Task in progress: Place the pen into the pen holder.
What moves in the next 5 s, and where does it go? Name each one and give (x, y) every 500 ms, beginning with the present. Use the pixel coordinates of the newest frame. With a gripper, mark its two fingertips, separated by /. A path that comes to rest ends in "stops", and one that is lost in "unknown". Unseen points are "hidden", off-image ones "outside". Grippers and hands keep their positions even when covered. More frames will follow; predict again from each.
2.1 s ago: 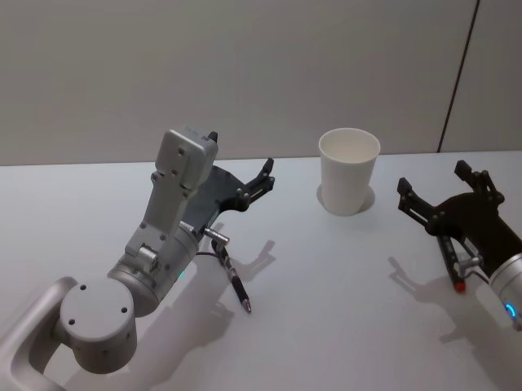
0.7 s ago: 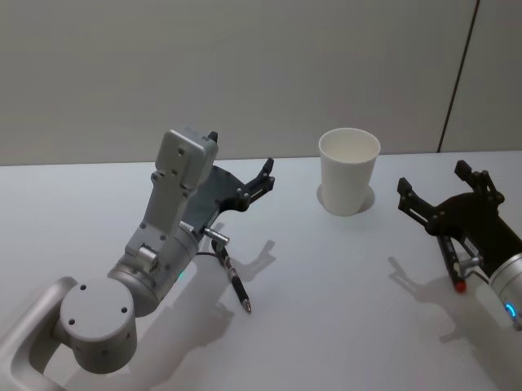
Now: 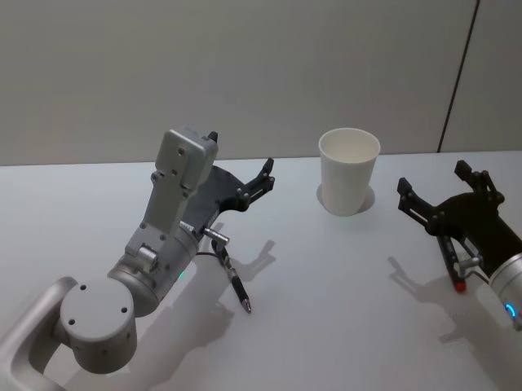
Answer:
robot's right gripper: (401, 181)/(456, 163) (401, 181)/(456, 163) (401, 181)/(456, 163) (401, 181)/(456, 163) (401, 181)/(456, 163) (401, 181)/(456, 163) (401, 181)/(456, 163) (401, 181)/(456, 163) (401, 181)/(456, 163) (405, 178)/(459, 160) (426, 178)/(479, 159)

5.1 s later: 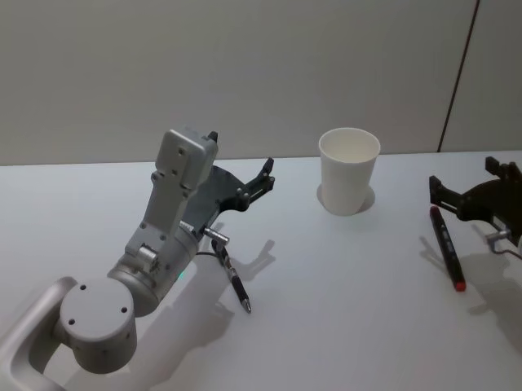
robot's right gripper: (432, 180)/(485, 161) (447, 192)/(498, 176) (433, 204)/(482, 190) (419, 218)/(467, 205) (413, 229)/(460, 216) (413, 232)/(453, 221) (417, 232)/(447, 224) (419, 232)/(445, 225) (422, 232)/(443, 226) (424, 231)/(441, 227) (427, 231)/(439, 228)

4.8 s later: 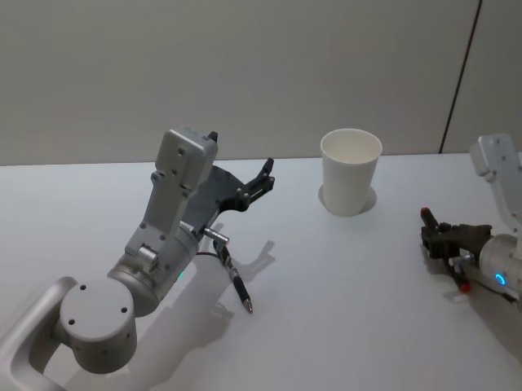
black marker with red ends: (445, 249) (446, 249) (447, 249) (453, 242) (461, 233) (454, 173) (447, 114) (430, 51) (368, 14) (336, 20) (330, 42)
robot's right gripper: (426, 231)/(440, 227) (428, 231)/(438, 228) (429, 230)/(438, 228) (429, 230)/(438, 228) (443, 210)/(452, 208) (469, 159)/(479, 157) (460, 95)/(471, 93) (412, 25)/(424, 22) outside outside (315, 25)/(325, 20)

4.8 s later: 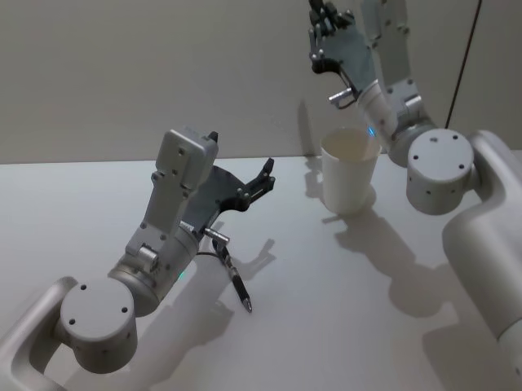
black marker with red ends: (332, 33) (326, 54) (323, 70) (331, 86) (341, 129) (348, 145) (352, 149) stops
robot's right gripper: (314, 13)/(325, 8) (308, 39)/(318, 33) (305, 53)/(315, 48) (315, 68)/(325, 63) (318, 77)/(333, 69) (308, 84)/(345, 64) (305, 86)/(352, 60) (340, 72)/(390, 46) (390, 102)/(439, 74) (419, 117)/(467, 88) (428, 122)/(476, 92)

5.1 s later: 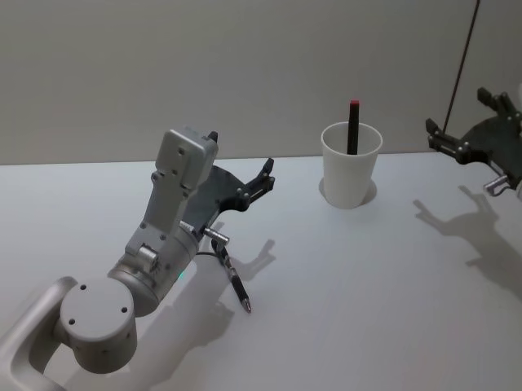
robot's left gripper: (216, 137)/(269, 164) (216, 137)/(269, 164) (216, 137)/(269, 164) (216, 141)/(268, 168) (215, 168)/(266, 193) (215, 176)/(266, 202) (214, 198)/(265, 217) (213, 222)/(264, 240) (210, 237)/(261, 255) (209, 250)/(259, 268) (209, 258)/(258, 276)

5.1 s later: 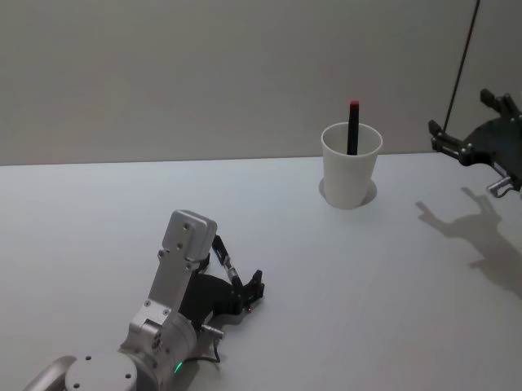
black and silver ballpoint pen: (232, 273) (232, 273) (226, 273) (228, 271) (230, 269) (232, 267) (232, 267) (229, 265) (226, 261) (233, 249) (239, 231)
robot's left gripper: (209, 259)/(258, 278) (208, 261)/(257, 280) (217, 264)/(247, 276) (224, 268)/(238, 274) (225, 270)/(235, 274) (226, 271)/(234, 274) (226, 271)/(234, 274) (226, 271)/(234, 274) (220, 264)/(228, 267) (226, 253)/(234, 256) (235, 229)/(243, 232)

